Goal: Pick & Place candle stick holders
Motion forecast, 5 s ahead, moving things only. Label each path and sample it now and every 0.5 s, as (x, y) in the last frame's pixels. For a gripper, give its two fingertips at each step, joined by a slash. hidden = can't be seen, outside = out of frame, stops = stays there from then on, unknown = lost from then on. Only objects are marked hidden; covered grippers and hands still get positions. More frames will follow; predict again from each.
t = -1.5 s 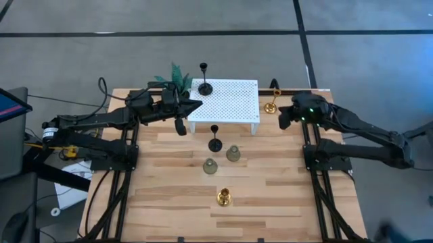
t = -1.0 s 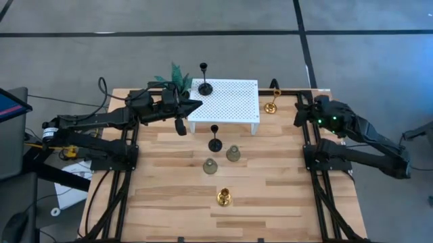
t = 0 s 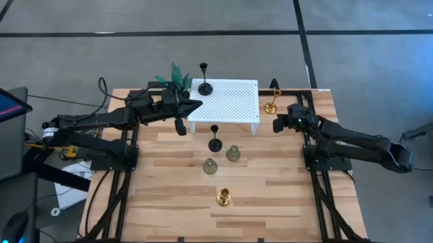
gold candlestick holder: (273, 103) (273, 103) (273, 103) (273, 103) (273, 103) (273, 102) (273, 102) (273, 101) (281, 96) (277, 88) (266, 80)
robot's right gripper: (277, 114)/(277, 114) (274, 116)/(274, 116) (274, 114)/(275, 113) (269, 109)/(277, 106) (268, 105)/(276, 102) (264, 100)/(272, 97) (266, 99)/(271, 98) (269, 97)/(270, 97) (278, 93)/(279, 93) (283, 79)/(283, 79) (263, 77)/(263, 77)

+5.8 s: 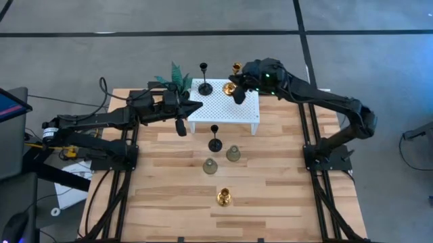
robot's right gripper: (229, 77)/(229, 77) (221, 76)/(221, 76) (222, 76)/(222, 76) (223, 73)/(223, 73) (223, 75)/(223, 75) (223, 76)/(223, 76) (221, 78)/(222, 77) (221, 77)/(224, 75) (220, 80)/(223, 76) (221, 83)/(225, 78) (234, 85)/(237, 79)

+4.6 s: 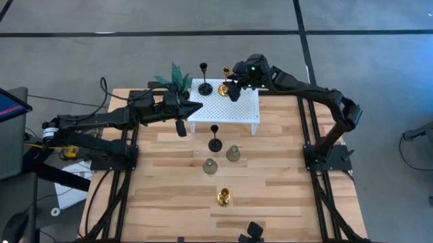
robot's right gripper: (223, 83)/(226, 78) (237, 86)/(240, 81) (249, 101)/(250, 97) (255, 114)/(255, 113) (261, 122)/(261, 122) (274, 133)/(274, 133) (270, 149)/(270, 149) (263, 154)/(263, 154) (259, 160)/(259, 160) (249, 160)/(249, 160) (235, 164)/(238, 156)

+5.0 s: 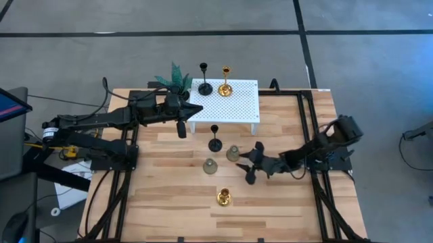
glass candle holder: (233, 153) (233, 153) (233, 153) (233, 153) (232, 154) (237, 153) (243, 146) (247, 119) (245, 98) (243, 90) (242, 87)
robot's right gripper: (235, 164)/(238, 156) (231, 159)/(237, 146) (228, 156)/(233, 144) (228, 156)/(232, 146) (228, 153)/(230, 149) (232, 158)/(233, 154) (241, 145)/(242, 141) (244, 114)/(246, 110) (241, 91)/(244, 88) (238, 85)/(242, 82) (238, 82)/(241, 80)

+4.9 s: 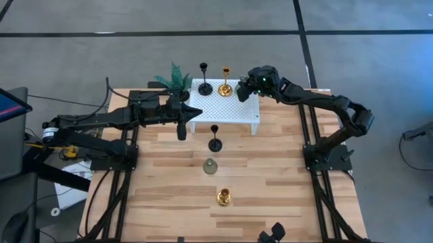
robot's left gripper: (199, 110)/(200, 111) (199, 110)/(200, 111) (199, 110)/(200, 111) (199, 110)/(200, 111) (200, 111)/(200, 112) (201, 123)/(201, 123) (200, 136)/(200, 137) (209, 148)/(209, 148) (210, 141)/(210, 141) (209, 134)/(210, 136) (216, 133)/(219, 142)
robot's right gripper: (238, 82)/(241, 80) (239, 82)/(242, 80) (237, 85)/(244, 79) (244, 89)/(252, 82) (250, 116)/(253, 107) (254, 146)/(252, 137) (248, 153)/(247, 149) (242, 149)/(242, 149) stops

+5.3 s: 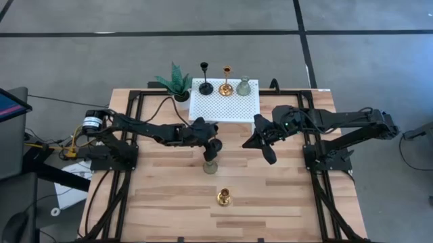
black candlestick holder: (214, 140) (216, 141) (214, 139) (209, 121) (205, 106) (203, 100) stops
robot's left gripper: (219, 134)/(223, 143) (221, 138)/(222, 141) (216, 134)/(216, 135) (200, 115)/(200, 115) (202, 95)/(203, 95) (204, 90)/(204, 91) (205, 90)/(205, 90) (206, 92)/(206, 92) (207, 92)/(210, 94) (206, 90)/(211, 95) (205, 90)/(214, 98)

